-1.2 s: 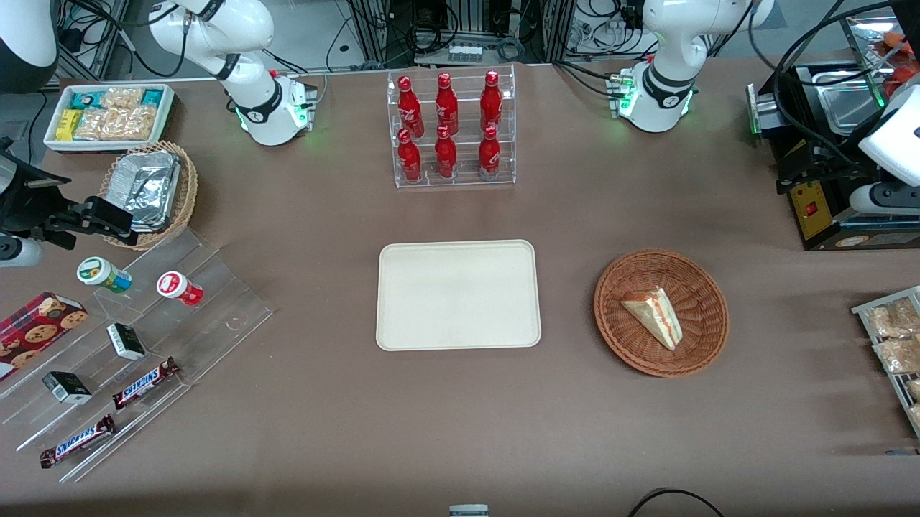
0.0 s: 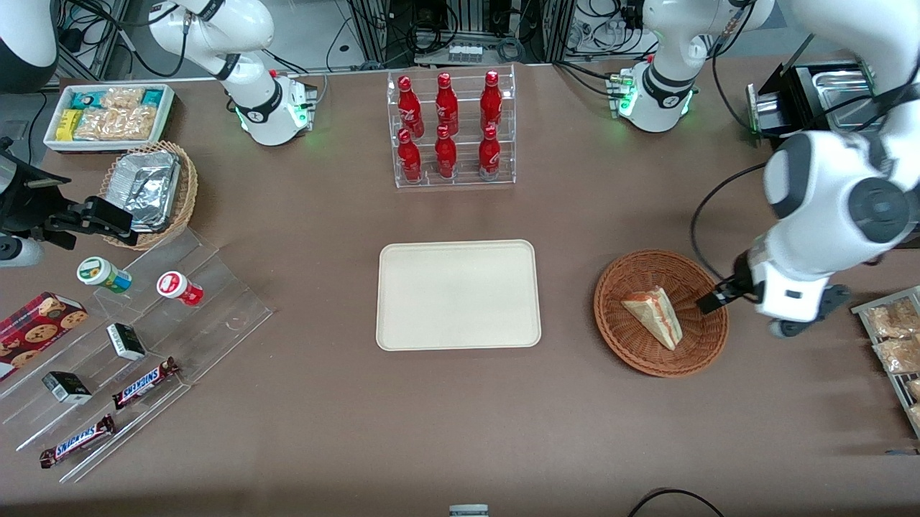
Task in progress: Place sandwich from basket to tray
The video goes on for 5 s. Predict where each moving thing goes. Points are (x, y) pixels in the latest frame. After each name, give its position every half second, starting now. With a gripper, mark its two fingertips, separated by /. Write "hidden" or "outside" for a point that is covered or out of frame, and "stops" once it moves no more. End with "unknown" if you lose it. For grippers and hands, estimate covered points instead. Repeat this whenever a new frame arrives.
triangular sandwich: (655, 316) (655, 316) (655, 316) (647, 311) (630, 303) (564, 298) (485, 293) (457, 292) stops
gripper: (702, 305)/(739, 281) (661, 307)/(690, 281) (646, 308)/(674, 284) (651, 309)/(662, 299) (639, 280)/(646, 276) (514, 262)/(521, 260) (461, 272)/(467, 271) (455, 276)/(464, 275) (444, 271)/(482, 265) (569, 231)/(623, 218) (717, 203)/(778, 195)

